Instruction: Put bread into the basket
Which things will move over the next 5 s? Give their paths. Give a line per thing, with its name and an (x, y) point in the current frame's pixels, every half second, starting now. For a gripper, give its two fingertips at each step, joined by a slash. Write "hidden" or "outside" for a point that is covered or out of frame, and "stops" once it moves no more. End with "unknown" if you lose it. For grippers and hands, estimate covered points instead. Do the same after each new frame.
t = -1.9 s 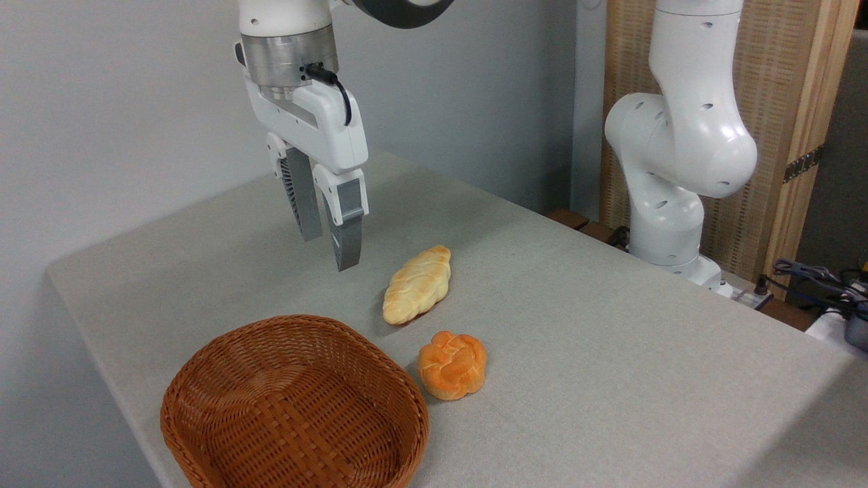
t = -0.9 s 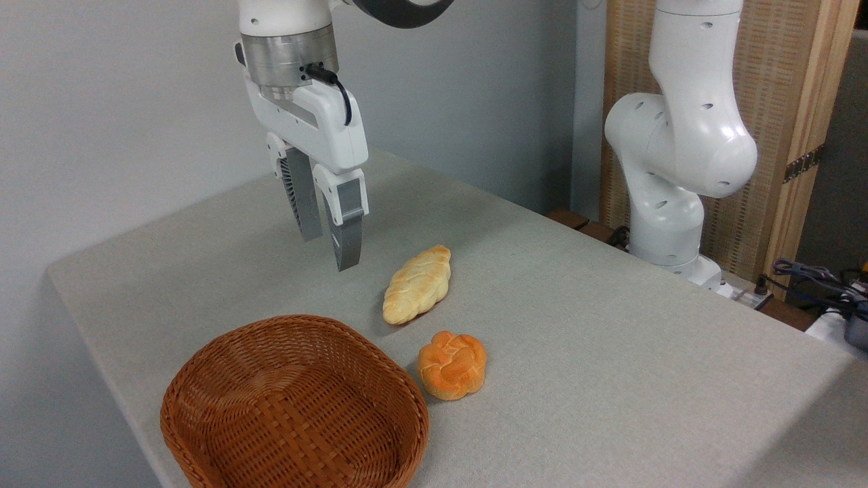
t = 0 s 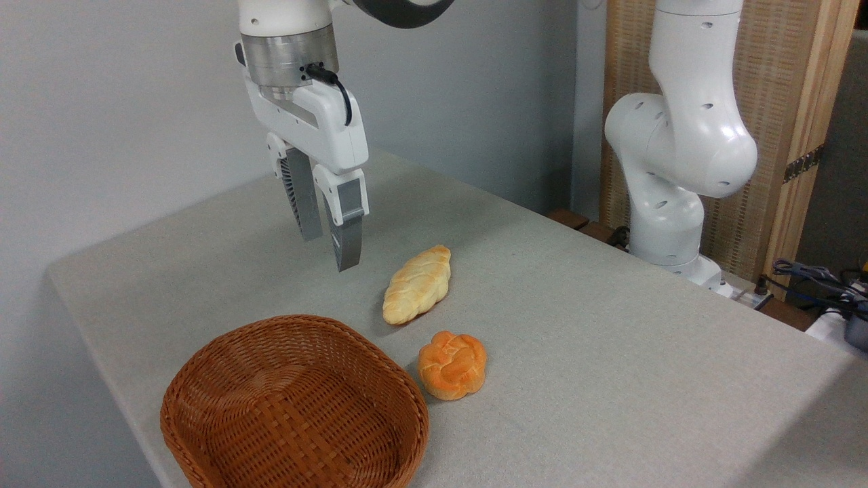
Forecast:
white gripper with gray fingers: (312, 239)/(349, 267) (312, 239)/(349, 267) (312, 239)/(349, 267) (312, 239)/(349, 267) (312, 239)/(349, 267) (312, 239)/(349, 268) (313, 239)/(350, 268) (315, 239)/(351, 268) (317, 235)/(354, 265) (319, 232)/(356, 262) (336, 245)/(372, 274)

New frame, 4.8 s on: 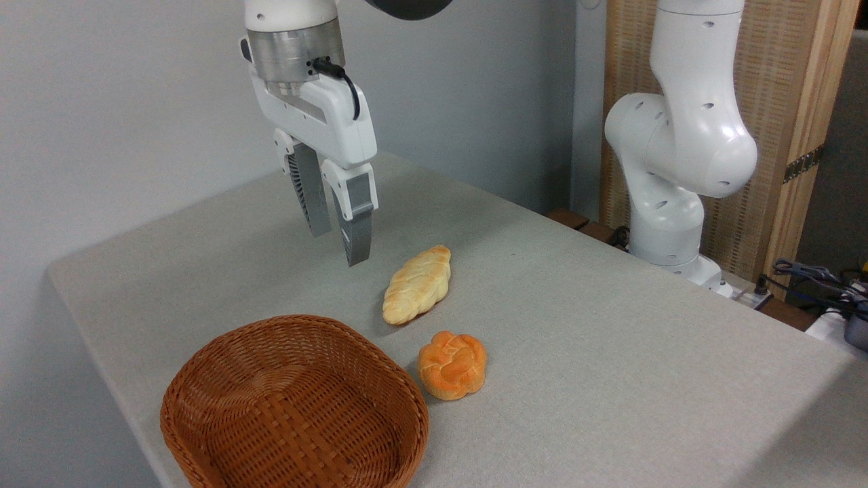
round orange bread roll: (452, 365) (452, 365) (452, 365) (451, 365) (450, 365) (447, 360) (444, 355) (421, 342) (360, 314) (304, 328) (263, 400)
white gripper with gray fingers: (321, 233)/(358, 263) (358, 262)/(392, 290) (435, 314)/(475, 350) (436, 334)/(472, 368) (436, 350)/(469, 381) (434, 351)/(460, 377) (432, 350)/(452, 370) (412, 336)/(428, 353) (351, 308)/(365, 326) (302, 311)/(317, 333) (296, 328)/(316, 365)

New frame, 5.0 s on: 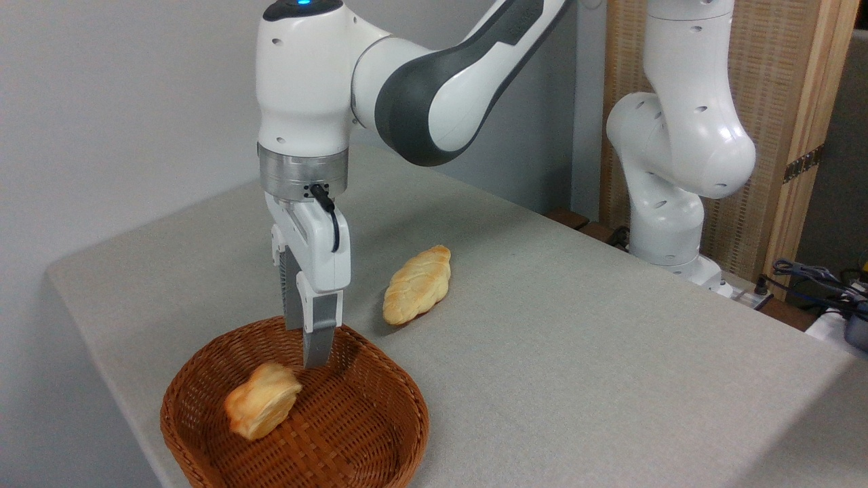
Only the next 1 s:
round orange bread roll: (263, 400) (283, 446) (283, 446)
white gripper with gray fingers: (296, 328)/(316, 365) (296, 281)/(328, 317) (324, 229)/(362, 259)

